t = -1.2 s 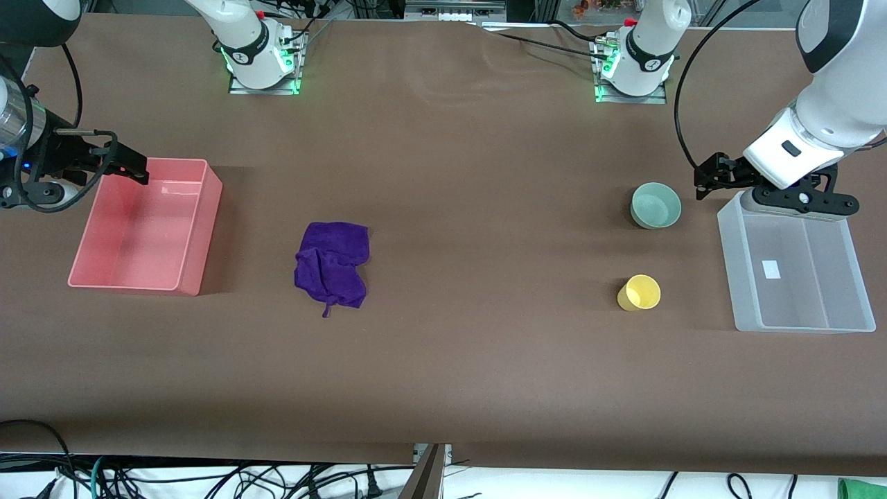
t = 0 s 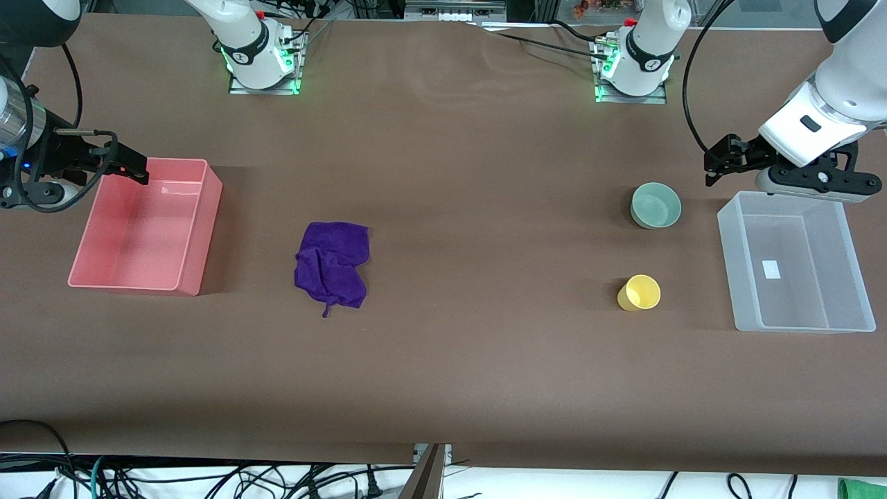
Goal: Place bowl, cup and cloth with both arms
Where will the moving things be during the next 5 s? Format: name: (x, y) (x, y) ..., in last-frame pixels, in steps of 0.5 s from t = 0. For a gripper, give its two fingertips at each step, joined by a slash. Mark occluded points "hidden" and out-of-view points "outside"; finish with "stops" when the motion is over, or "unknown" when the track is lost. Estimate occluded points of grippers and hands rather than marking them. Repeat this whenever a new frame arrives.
green bowl: (656, 205) (656, 205) (656, 205) (656, 205) (656, 205) (656, 205) (656, 205) (656, 205) (661, 206) (680, 209) (699, 212)
robot's left gripper: (710, 181)/(766, 188) (709, 181)/(765, 188) (710, 181)/(765, 188) (709, 180)/(765, 187) (709, 180)/(765, 187) (704, 179)/(758, 189) (710, 192)/(745, 224) (678, 210)/(701, 242) (658, 217)/(675, 242) (661, 232)/(663, 235) (710, 235)/(711, 236)
robot's right gripper: (87, 181)/(144, 180) (87, 181)/(144, 180) (87, 181)/(144, 180) (87, 181)/(144, 180) (91, 184)/(147, 182) (107, 189)/(163, 186) (188, 237)/(235, 230) (279, 267)/(320, 258) (295, 274)/(333, 266) (315, 270)/(346, 262) (328, 271)/(332, 270)

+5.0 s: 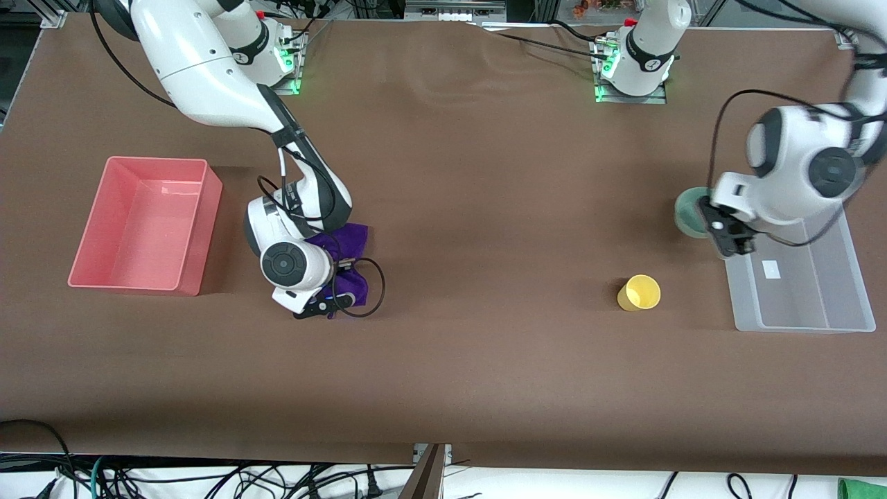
green bowl: (700, 212) (762, 230) (789, 252) (780, 261) (780, 261) hidden hidden hidden (780, 261) stops
yellow cup: (639, 292) (639, 292) (639, 292) (639, 292) (639, 292) (639, 292) (673, 280) (718, 263) (764, 247) (787, 248) (783, 251)
purple cloth: (333, 265) (294, 278) (244, 277) (196, 249) (163, 219) (157, 217) (157, 219) (159, 222) stops
robot's left gripper: (714, 234)/(714, 236) (801, 249)/(802, 251) (800, 275)/(802, 279) (798, 259)/(818, 287) (727, 269)/(764, 288) (665, 282)/(697, 280) (645, 291)/(660, 289) (656, 287)/(658, 287) (774, 251)/(776, 252) (818, 250)/(821, 251) (799, 247)/(833, 262)
robot's right gripper: (328, 271)/(332, 270) (290, 277)/(292, 276) (229, 270)/(231, 270) (163, 234)/(166, 233) (129, 207)/(131, 207) (124, 205)/(126, 205) (113, 218)/(128, 214) (103, 216)/(149, 206) (57, 202)/(115, 193) (68, 185)/(124, 182) (83, 181)/(139, 179)

